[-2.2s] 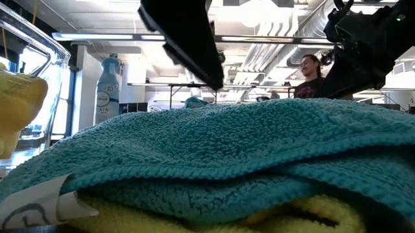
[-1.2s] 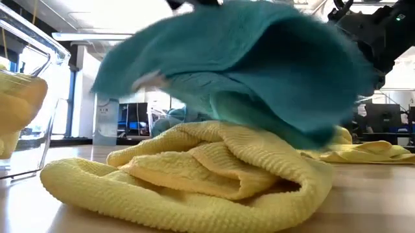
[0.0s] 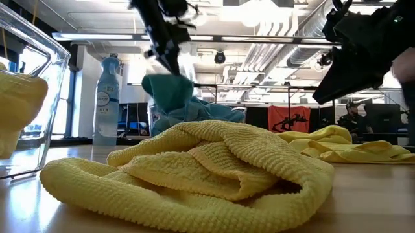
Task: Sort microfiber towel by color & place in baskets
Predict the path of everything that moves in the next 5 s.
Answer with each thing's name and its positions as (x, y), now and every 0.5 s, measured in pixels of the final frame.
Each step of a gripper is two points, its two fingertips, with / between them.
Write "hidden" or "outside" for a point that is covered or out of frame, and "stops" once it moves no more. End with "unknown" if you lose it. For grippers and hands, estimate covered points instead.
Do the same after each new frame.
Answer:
teal towel with white tag: (169, 93) (170, 118) (172, 126) stops
robot's left gripper: (179, 77)/(179, 77) (181, 123)/(181, 123) (185, 136)/(187, 136) (183, 116)/(187, 116) (180, 66)/(183, 64) (142, 56)/(141, 51) (116, 82)/(113, 78) (108, 81)/(104, 77) stops
robot's right gripper: (314, 99)/(317, 102) (313, 99)/(317, 102) (313, 98)/(317, 102) (313, 99)/(317, 102) (314, 99)/(317, 102) (308, 95)/(312, 97) (298, 95)/(303, 98) (311, 118)/(317, 120) (320, 128)/(329, 127) (320, 131)/(336, 129) (334, 147)/(340, 147)

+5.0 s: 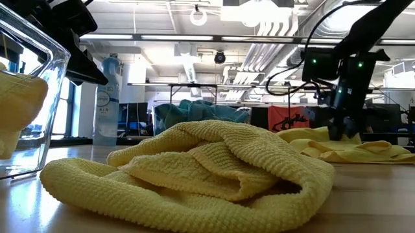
yellow microfiber towel: (318, 138) (295, 93) (243, 51) hidden hidden hidden (31, 36) (29, 36) stops
robot's left gripper: (108, 82)/(104, 77) (108, 82)/(104, 77) (108, 82)/(104, 77) (110, 82)/(107, 78) (110, 82)/(107, 78) (110, 82)/(106, 78) (110, 81)/(106, 77) (108, 81)/(104, 76) (101, 76)/(96, 71) (105, 47)/(100, 39) (62, 8)/(60, 5)
robot's right gripper: (334, 147)/(340, 147) (311, 83)/(311, 83) (278, 32)/(278, 32) outside outside outside (60, 16)/(80, 29) (110, 39)/(123, 44) (201, 107)/(203, 106) (263, 90)/(263, 90) (278, 108)/(278, 108)

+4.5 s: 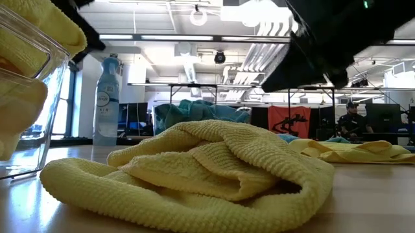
yellow microfiber towel: (29, 36) (28, 36) (14, 71) (1, 100) (3, 87) (3, 91) (1, 104) (7, 90) stops
clear basket of yellow towels: (16, 97) (16, 97) (14, 97) (10, 97) (8, 97) (8, 97) (8, 97) stops
robot's left gripper: (105, 47)/(100, 39) (62, 8)/(60, 5) outside outside outside outside outside outside (63, 46)/(63, 46) (82, 64)/(82, 64) (73, 68)/(73, 68)
robot's right gripper: (263, 90)/(263, 90) (278, 108)/(278, 108) (278, 109)/(278, 109) (276, 106)/(276, 106) (276, 106)/(276, 106) (276, 108)/(276, 108) (274, 108)/(274, 108) (272, 110)/(272, 110) (274, 114)/(274, 114) (325, 80)/(325, 80) outside

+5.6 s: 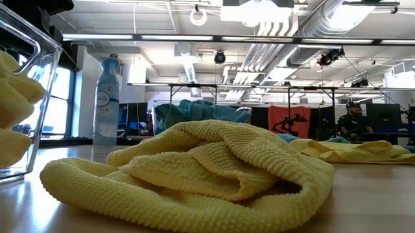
blue microfiber towel: hidden hidden (384, 52) (326, 50) (228, 47) (213, 83) (208, 108) (206, 124) (206, 122) (207, 122) (209, 122)
robot's right gripper: outside outside outside outside outside (231, 63)/(231, 63) (202, 95)/(202, 95) (199, 141)/(200, 141) (191, 104)/(198, 105) (187, 80)/(194, 82) (182, 133)/(190, 134)

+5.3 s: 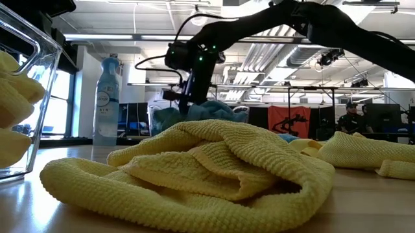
yellow ribbed towel: (191, 177) (191, 177) (191, 177) (191, 177) (191, 177) (191, 177) (191, 177) (192, 176) (174, 113) (55, 20) hidden
robot's left gripper: (75, 70)/(75, 70) (75, 70)/(75, 70) (70, 71)/(70, 71) (79, 66)/(79, 66) (124, 24)/(124, 24) (192, 12)/(192, 12) (237, 75)/(237, 67) (254, 171)/(251, 181) (222, 82)/(222, 82) outside outside
robot's right gripper: (183, 130)/(191, 131) (189, 80)/(196, 82) (215, 56)/(224, 53) (284, 77)/(293, 77) (315, 88)/(322, 91) (315, 92)/(319, 98) (317, 93)/(320, 99) (318, 94)/(321, 100) (321, 97)/(323, 103) stops

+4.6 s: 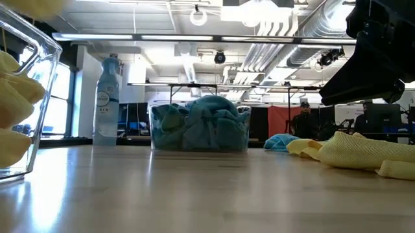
yellow microfiber towel: (8, 87) (8, 87) (7, 88) (10, 92) (15, 97) (18, 100) stops
yellow ribbed towel: (26, 1) hidden hidden hidden hidden (10, 52) stops
clear basket of yellow towels: (11, 96) (11, 96) (11, 96) (15, 96) (21, 98) (25, 98) stops
robot's left gripper: outside outside outside outside outside outside (123, 27)/(113, 16) (156, 55)/(149, 47) (149, 61)/(140, 54) stops
robot's right gripper: (321, 96)/(323, 103) (321, 96)/(323, 103) (321, 96)/(323, 103) (316, 98)/(319, 104) (317, 99)/(320, 105) (318, 99)/(320, 105) (311, 98)/(314, 104) (289, 94)/(292, 99) (360, 105)/(366, 108) outside outside

